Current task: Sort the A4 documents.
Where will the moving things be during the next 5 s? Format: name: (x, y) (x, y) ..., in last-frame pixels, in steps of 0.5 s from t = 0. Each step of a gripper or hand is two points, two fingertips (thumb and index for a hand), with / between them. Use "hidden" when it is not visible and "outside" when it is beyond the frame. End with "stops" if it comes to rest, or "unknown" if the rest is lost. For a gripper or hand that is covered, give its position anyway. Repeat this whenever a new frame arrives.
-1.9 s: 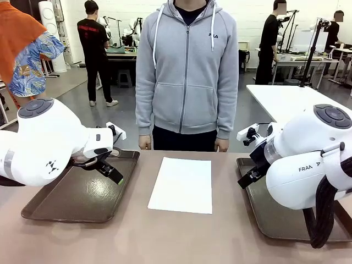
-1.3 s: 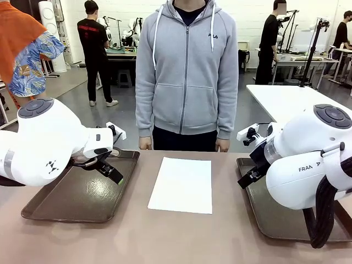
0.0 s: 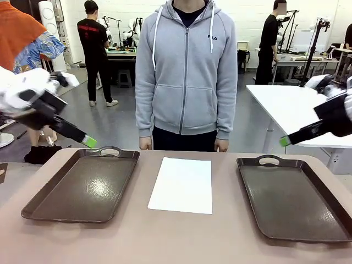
white A4 sheet: (184, 184) (184, 184) (184, 184) (184, 184) (184, 184) (184, 184) (184, 184) (183, 183) (181, 183) (184, 181) (189, 154)
hand on the left: (150, 149)/(146, 151) (151, 149)/(147, 151) (151, 149)/(147, 151) (151, 148)/(147, 151) (151, 148)/(147, 151) (151, 148)/(148, 150) (164, 138)/(161, 142) (166, 145)/(161, 148) (165, 156)/(158, 157) (162, 156)/(157, 158) (164, 136)/(161, 139)
hand on the right: (215, 151)/(219, 153) (215, 151)/(219, 153) (215, 151)/(219, 153) (215, 151)/(219, 153) (215, 151)/(218, 153) (214, 151)/(218, 153) (210, 151)/(215, 153) (209, 150)/(214, 153) (208, 150)/(213, 153) (205, 145)/(207, 149) (210, 127)/(212, 138)
robot's left gripper: (94, 145)/(80, 137) (56, 137)/(47, 133) (50, 139)/(42, 134) (51, 140)/(44, 135) (53, 143)/(46, 137) (49, 143)/(41, 138) stops
robot's right gripper: (300, 136)/(282, 142) (326, 115)/(308, 118) (329, 126)/(314, 129) (333, 133)/(318, 139) (338, 136)/(323, 142) stops

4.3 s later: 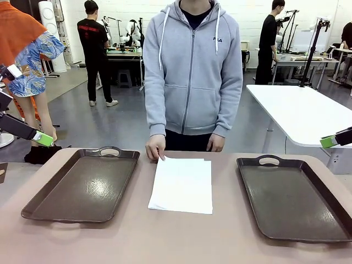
white A4 sheet: (181, 182) (187, 171) (192, 136) (195, 131) (198, 125) (189, 115) (184, 114) (183, 114) (182, 116) (185, 115) (187, 115)
hand on the left: (164, 160)/(157, 159) (161, 147)/(158, 151) (168, 125)/(165, 127) (170, 122)/(167, 124) (173, 118)/(169, 122) (169, 110)/(172, 119) (166, 112)/(164, 117) (164, 113)/(162, 118) (161, 114)/(158, 118) (164, 113)/(161, 118) (167, 114)/(164, 118)
hand on the right: (207, 150)/(212, 153) (206, 136)/(206, 143) (215, 118)/(219, 133) (216, 117)/(220, 127) (217, 117)/(221, 122) (216, 112)/(213, 117) (212, 112)/(213, 118) (209, 112)/(212, 119) (248, 133)/(259, 140) (282, 151)/(299, 158) (287, 154)/(305, 163)

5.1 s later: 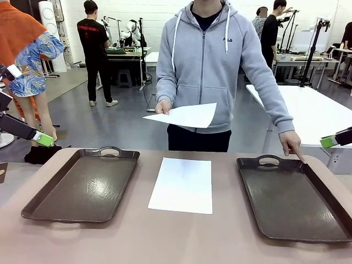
white A4 sheet: (188, 116) (184, 119) (181, 122) (179, 124) stops
hand on the left: (168, 114)/(164, 118) (165, 116)/(160, 120) (162, 118)/(157, 121) (159, 120)/(154, 123) stops
hand on the right: (287, 155)/(305, 163) (285, 153)/(303, 161) (282, 152)/(300, 159) (279, 152)/(296, 159) (277, 151)/(294, 159) stops
robot's right gripper: (338, 137)/(322, 143) (338, 137)/(322, 143) (338, 137)/(322, 143) (338, 137)/(322, 143) (337, 137)/(322, 143) (298, 130)/(283, 125) (246, 138)/(231, 127) (219, 135)/(208, 119) (202, 138)/(193, 118) (197, 130)/(190, 109) (195, 135)/(190, 113)

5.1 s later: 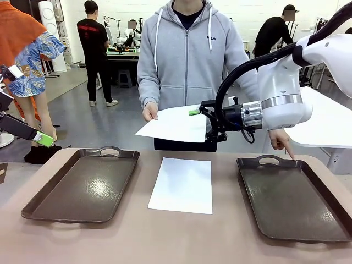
white A4 sheet: (177, 123) (178, 123) (178, 123) (178, 124) (176, 127) (178, 129) (178, 131) (212, 141) (245, 151) (266, 163) (277, 175)
hand on the left: (157, 119)/(152, 123) (158, 119)/(153, 123) (158, 119)/(153, 123) (158, 120)/(153, 123) (157, 120)/(153, 124) (157, 121)/(154, 127) (158, 123)/(157, 129) (157, 133)/(154, 137) (155, 143)/(152, 146) (154, 147)/(151, 149) (154, 147)/(151, 149)
robot's right gripper: (195, 136)/(189, 115) (191, 131)/(189, 120) (193, 125)/(193, 124) (193, 124)/(193, 124) (193, 125)/(193, 125) (193, 125)/(193, 124) (193, 125)/(193, 124) (194, 124)/(194, 123) (239, 130)/(239, 129) (275, 149)/(275, 148) (279, 160)/(279, 160)

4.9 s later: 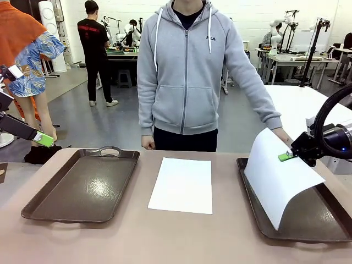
white A4 sheet: (277, 175) (279, 178) (280, 182) (281, 186) (285, 190) (286, 194) (288, 195) (287, 196) stops
hand on the right: (276, 149)/(294, 160) (276, 149)/(294, 160) (276, 149)/(294, 160) (276, 149)/(294, 160) (276, 149)/(294, 160) (276, 149)/(294, 160) (276, 149)/(294, 160) (276, 149)/(294, 160) (276, 149)/(294, 160) (276, 149)/(294, 160) (271, 146)/(287, 155)
robot's right gripper: (280, 159)/(280, 159) (282, 163)/(282, 163) (288, 171)/(288, 171) (294, 182)/(294, 182) (297, 184)/(297, 183) (298, 189)/(298, 189) (304, 192)/(298, 185) (313, 195)/(299, 180) (326, 191)/(309, 175) stops

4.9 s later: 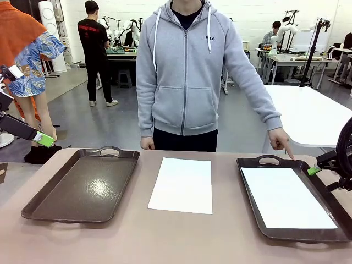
hand on the left: (153, 147)/(150, 150) (152, 147)/(149, 150) (155, 148)/(151, 150) (155, 147)/(152, 150) (156, 148)/(152, 150) (156, 148)/(152, 150) (156, 148)/(152, 150) (156, 148)/(153, 150) (156, 148)/(153, 150) (163, 136)/(159, 139) (176, 157)/(159, 161)
hand on the right: (276, 149)/(294, 160) (254, 135)/(260, 139) (218, 142)/(222, 145) (218, 146)/(221, 149) stops
robot's right gripper: (326, 190)/(309, 174) (326, 190)/(309, 174) (326, 190)/(309, 174) (323, 167)/(308, 157) (286, 138)/(278, 134) (270, 121)/(268, 120) (270, 130)/(272, 133) (275, 129)/(278, 133) stops

